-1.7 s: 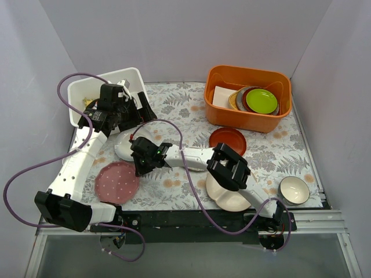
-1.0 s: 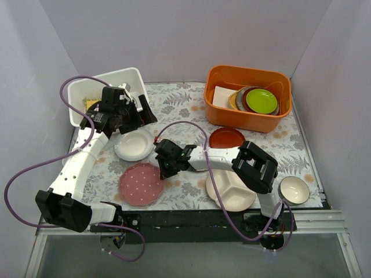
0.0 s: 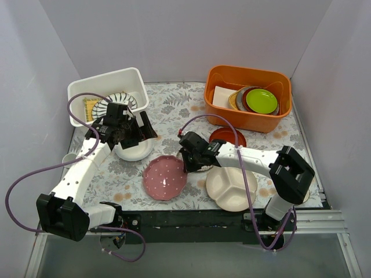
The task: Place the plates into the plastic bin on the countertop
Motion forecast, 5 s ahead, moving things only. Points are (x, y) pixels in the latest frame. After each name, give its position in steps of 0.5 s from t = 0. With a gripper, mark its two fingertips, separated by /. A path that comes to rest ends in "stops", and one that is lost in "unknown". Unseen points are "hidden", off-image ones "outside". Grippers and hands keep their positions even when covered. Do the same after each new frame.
pink polka-dot plate: (165, 178) (175, 172) (182, 170) (186, 169) (186, 171) (181, 174) (180, 175) (180, 175) (179, 175) (180, 175) (183, 172)
robot's left gripper: (138, 143)/(156, 135) (139, 149)/(157, 141) (147, 157)/(163, 149) (154, 166)/(167, 159) (159, 172)/(169, 164) (161, 177)/(171, 168) (162, 180)/(173, 171) (163, 180)/(173, 171) (162, 180)/(173, 171) (165, 151)/(177, 145) (160, 151)/(174, 145)
robot's right gripper: (185, 170)/(186, 170) (197, 165)/(197, 165) (201, 162)/(201, 162) (206, 161)/(207, 161) (204, 154)/(204, 154) (204, 160)/(204, 160) (198, 166)/(205, 166) (194, 169)/(199, 169) (194, 169)/(195, 169) (195, 168)/(197, 169) (199, 166)/(201, 166)

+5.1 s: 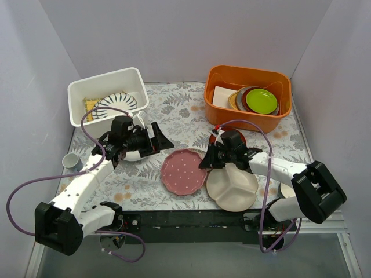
pink polka-dot plate: (184, 172) (187, 168) (190, 160) (190, 158) (189, 157) (189, 158) (189, 158) (189, 157) (193, 146) (190, 124) (171, 90)
robot's left gripper: (160, 151)/(174, 145) (157, 159)/(171, 153) (157, 160)/(170, 152) (162, 165)/(172, 159) (170, 169)/(178, 164) (173, 167)/(177, 165) (174, 167)/(176, 166) (174, 166)/(176, 164) (177, 154)/(180, 153) (177, 136)/(179, 134) (157, 102)/(159, 99)
robot's right gripper: (199, 166)/(201, 166) (202, 162)/(204, 162) (207, 154)/(209, 154) (208, 153)/(210, 153) (207, 152)/(209, 153) (207, 153)/(208, 153) (206, 153)/(208, 153) (201, 152)/(209, 152) (204, 150)/(215, 150) (205, 152)/(216, 150) (205, 159)/(216, 157)

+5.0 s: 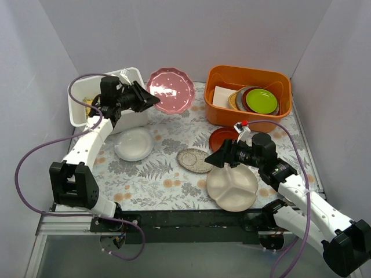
pink polka-dot plate: (171, 90) (145, 82) (115, 83) (114, 90) (114, 96) (114, 97) (114, 100) (115, 103) stops
robot's left gripper: (157, 102)/(159, 99) (133, 94)/(135, 91) (106, 97)/(108, 93) (105, 102)/(106, 99) (106, 108)/(107, 104) (105, 107)/(107, 104) (106, 111)/(107, 108) (105, 114)/(108, 107) (100, 119)/(110, 104) (88, 102)/(100, 86) (126, 95)/(142, 83)
robot's right gripper: (205, 159)/(216, 157) (206, 163)/(216, 161) (205, 164)/(216, 163) (205, 166)/(216, 164) stops

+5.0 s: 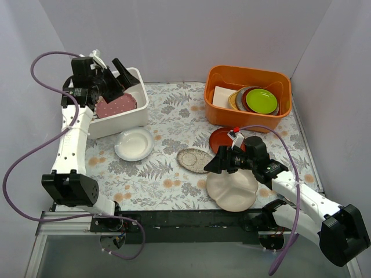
cream divided plate: (232, 186) (232, 186) (232, 186) (232, 186) (232, 186) (232, 186) (232, 186) (232, 186) (231, 186) (223, 185) (212, 184)
robot's left gripper: (123, 93)/(139, 81) (161, 117)/(178, 110) (177, 137)/(194, 131) (189, 151)/(205, 146) (201, 169)/(215, 166) (204, 186)/(216, 184) (209, 190)/(215, 189) (212, 189)/(214, 188) (211, 189)/(213, 188) (204, 191)/(206, 190) (193, 192)/(195, 192)
robot's right gripper: (204, 168)/(215, 167) (204, 168)/(215, 167) (209, 168)/(222, 168) (215, 166)/(228, 167) (217, 165)/(231, 167) (220, 164)/(234, 166) stops

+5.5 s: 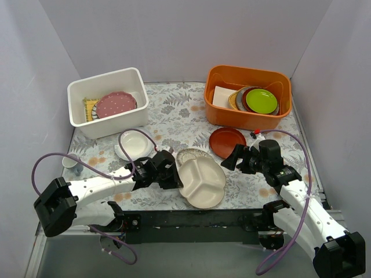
cream divided plate: (202, 182) (191, 164) (178, 142) (162, 118) (146, 94) (124, 85) (113, 87) (110, 93) (109, 96) (109, 99) (111, 100)
robot's left gripper: (181, 185)/(183, 185) (170, 173)/(172, 172) (162, 144)/(164, 143) (153, 124)/(155, 122) (134, 106)/(135, 104) (111, 102)/(112, 99) (103, 105)/(103, 102) (100, 110)/(101, 107) (99, 114)/(100, 111) (100, 112)/(101, 110) (99, 112)/(101, 106)

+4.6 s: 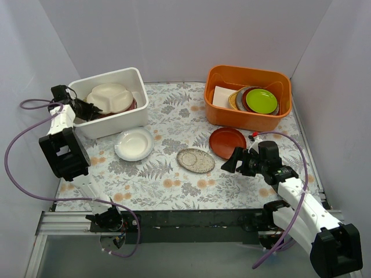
robot's left gripper: (100, 113)/(101, 110) (98, 110)/(100, 103) (95, 111)/(99, 96) (87, 101)/(94, 83) (98, 96)/(107, 78) (131, 119)/(144, 107) (164, 137)/(179, 129) (184, 141)/(200, 134) (197, 141)/(210, 135) (204, 144)/(213, 141) (212, 146)/(216, 145)

